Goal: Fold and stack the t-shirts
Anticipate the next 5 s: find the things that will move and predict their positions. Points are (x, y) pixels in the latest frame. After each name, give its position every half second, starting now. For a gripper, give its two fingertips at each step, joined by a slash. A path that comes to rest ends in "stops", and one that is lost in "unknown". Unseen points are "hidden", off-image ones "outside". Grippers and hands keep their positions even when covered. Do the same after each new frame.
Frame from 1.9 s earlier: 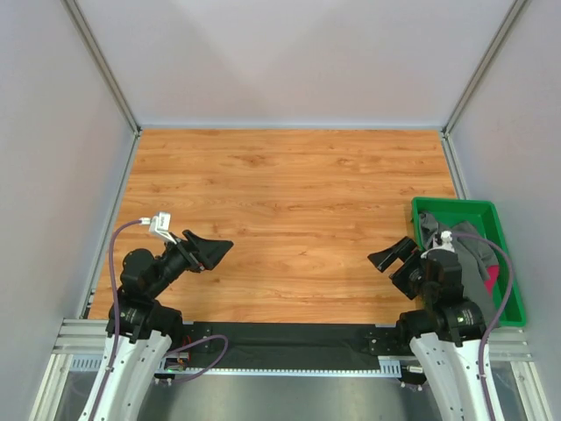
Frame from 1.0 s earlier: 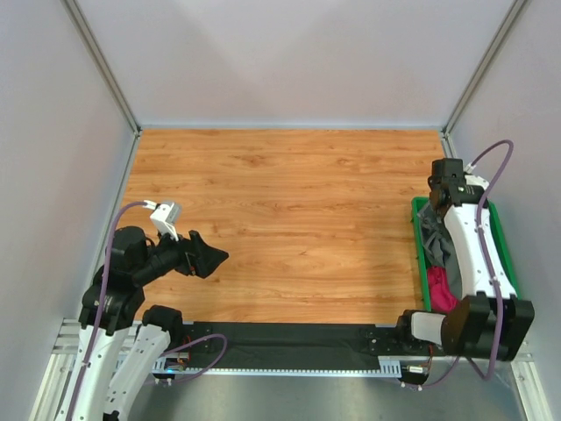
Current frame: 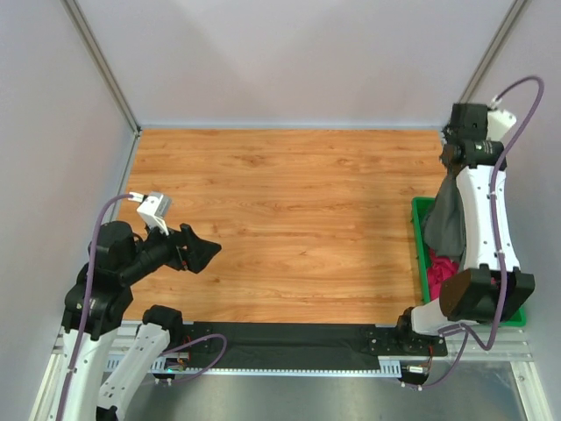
dark grey t-shirt: (456, 226) (397, 240) (374, 249) (374, 250) (373, 248) (358, 240) (296, 236) (263, 258) (265, 276) (275, 291) (275, 290)
robot's left gripper: (196, 236)/(220, 244) (189, 231)/(214, 232) (234, 249)/(257, 247) (273, 266)/(298, 270) (291, 276)/(291, 276) (265, 237)/(265, 237) (197, 211)/(197, 211) (268, 206)/(268, 206) (249, 244)/(268, 249) (220, 267)/(230, 257) (213, 273)/(226, 258)
robot's right gripper: (459, 165)/(459, 165) (349, 153)/(349, 153) (345, 221)/(372, 227) (360, 236)/(385, 245) (359, 243)/(381, 252) (350, 238)/(350, 238) (336, 220)/(336, 220) (314, 229)/(329, 229) (330, 257)/(347, 258) (270, 298)/(279, 291) (264, 309)/(275, 298)

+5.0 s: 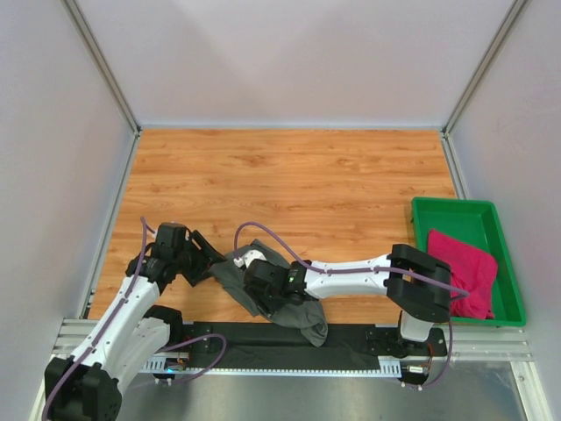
dark grey t-shirt: (274, 289) (275, 289) (274, 289) (201, 272) (230, 244) (262, 225) (270, 220) (270, 220) (270, 220) (272, 223) (274, 224)
robot's left gripper: (212, 274)/(225, 259) (218, 276)/(221, 273) (215, 266)/(215, 266) (160, 201)/(160, 201) (250, 153)/(250, 153) (232, 186)/(254, 186) (225, 265)/(245, 260) (204, 270)/(227, 257) (214, 270)/(226, 264) (209, 257)/(209, 257) (220, 205)/(222, 205)
robot's right gripper: (264, 309)/(275, 297) (257, 317)/(268, 303) (265, 303)/(265, 303) (209, 261)/(209, 261) (309, 217)/(309, 217) (352, 225)/(365, 227) (359, 225)/(372, 229) (361, 237)/(374, 242) (359, 238)/(368, 242) (363, 244)/(363, 244) (369, 240)/(369, 240)

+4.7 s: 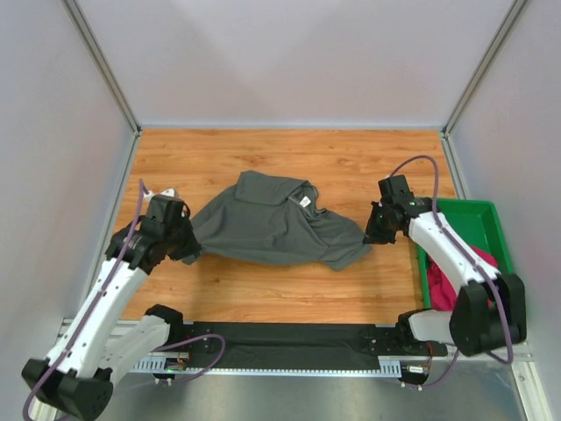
dark grey t-shirt: (273, 225) (274, 224) (274, 224) (274, 224) (275, 223) (278, 208) (282, 178) (285, 177) (290, 213) (290, 150) (291, 144)
robot's left gripper: (200, 247)/(200, 247) (224, 175)/(248, 174) (222, 216)/(230, 215) (228, 219)/(232, 217) (224, 219)/(229, 216) (224, 217)/(224, 217) (208, 135)/(208, 135) (201, 154)/(201, 154) (200, 222)/(200, 222) (197, 82)/(197, 82) (202, 162)/(202, 162)
robot's right gripper: (365, 241)/(365, 241) (367, 237)/(367, 237) (365, 232)/(365, 232) (366, 230)/(366, 230) (366, 229)/(366, 229) (366, 226)/(366, 226) (381, 162)/(381, 162) (392, 163)/(392, 163) (378, 235)/(378, 235) (406, 80)/(406, 80) (386, 196)/(386, 196)

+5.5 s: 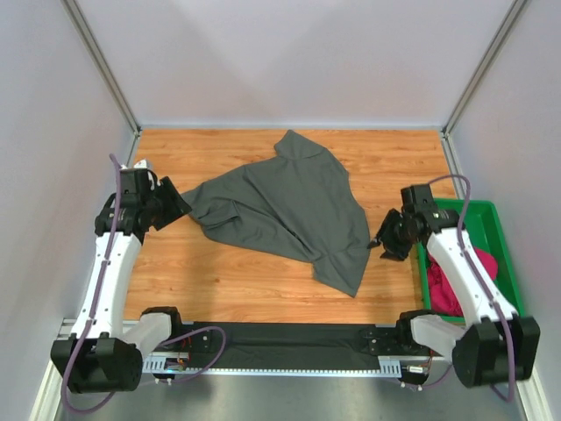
dark grey t-shirt: (294, 210) (294, 210) (294, 210) (290, 211) (283, 213) (279, 214) (275, 214) (275, 212) (276, 209) (278, 206) (281, 206)
robot's left gripper: (177, 217)/(192, 209) (208, 235)/(213, 232) (211, 231)/(214, 229) (207, 260)/(211, 256) (182, 213)/(186, 209) (197, 198)/(197, 198) (195, 176)/(195, 176) (186, 185)/(191, 182) (198, 224)/(203, 223) (188, 209)/(198, 205) (172, 248)/(181, 241)
robot's right gripper: (369, 247)/(380, 255) (347, 226)/(354, 229) (309, 214)/(309, 214) (252, 197)/(252, 197) (233, 251)/(233, 251) (228, 260)/(228, 260) (234, 271)/(237, 270) (315, 166)/(319, 167) (333, 186)/(335, 187) (340, 190)/(353, 193) (346, 255)/(352, 260)

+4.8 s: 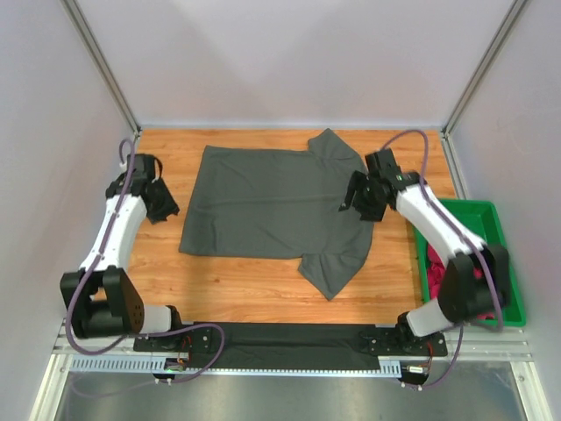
dark grey t-shirt: (281, 206) (281, 206) (281, 206) (281, 209) (281, 213) (279, 218) (278, 220) (277, 220) (277, 220) (276, 217) (275, 206)
robot's left gripper: (167, 219)/(176, 214) (177, 253)/(186, 244) (181, 251)/(184, 248) (180, 251)/(180, 251) (178, 252)/(178, 252) (174, 259)/(174, 259) (174, 265)/(174, 265) (170, 266)/(176, 260) (173, 274)/(178, 270) (173, 270)/(173, 270) (168, 239)/(168, 239)
robot's right gripper: (341, 210)/(360, 218) (333, 280)/(345, 289) (328, 292)/(334, 297) (343, 296)/(343, 296) (342, 297)/(342, 297) (342, 301)/(342, 301) (348, 297)/(348, 297) (344, 297)/(344, 297) (344, 297)/(344, 297) (342, 274)/(342, 274) (346, 234)/(346, 234)

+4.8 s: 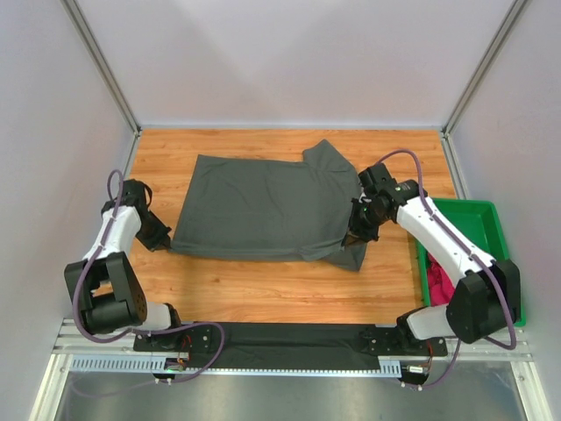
robot's left gripper: (169, 247)/(169, 247) (173, 224)/(173, 224) (181, 215)/(181, 215) (174, 207)/(180, 203) (194, 216)/(195, 215) (211, 223)/(211, 223) (209, 226)/(209, 226) stops
robot's right gripper: (344, 244)/(344, 244) (343, 212)/(343, 212) (350, 213)/(350, 213) (346, 204)/(350, 206) (344, 229)/(356, 232) (342, 239)/(347, 240) (345, 252)/(348, 253) (354, 229)/(354, 229) (360, 224)/(362, 224) (369, 234)/(377, 238) (356, 240)/(362, 245)

